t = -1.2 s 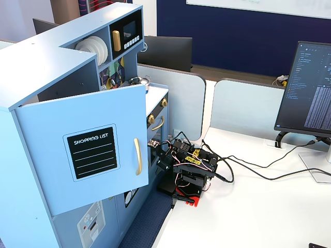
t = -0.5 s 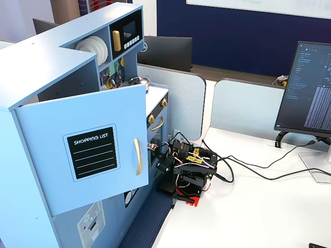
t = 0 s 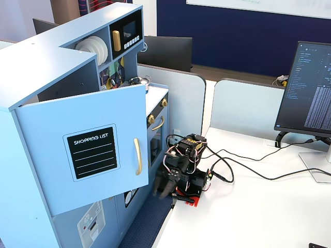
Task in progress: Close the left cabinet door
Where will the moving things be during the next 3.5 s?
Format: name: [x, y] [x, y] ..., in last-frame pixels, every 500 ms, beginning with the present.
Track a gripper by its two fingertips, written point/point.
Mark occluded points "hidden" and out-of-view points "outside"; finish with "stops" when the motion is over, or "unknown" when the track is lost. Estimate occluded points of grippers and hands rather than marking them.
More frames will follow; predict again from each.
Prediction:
blue cabinet door with shopping list: [89, 147] [89, 147] [88, 145] [85, 143] [74, 137] [68, 134] stops
black robot gripper: [154, 195]/[160, 198] [155, 203]/[162, 206] [142, 201]/[149, 205] [128, 196]/[134, 201] [109, 174]/[113, 180] [108, 162]/[110, 169] [133, 165]/[134, 170] [156, 173]/[157, 176]

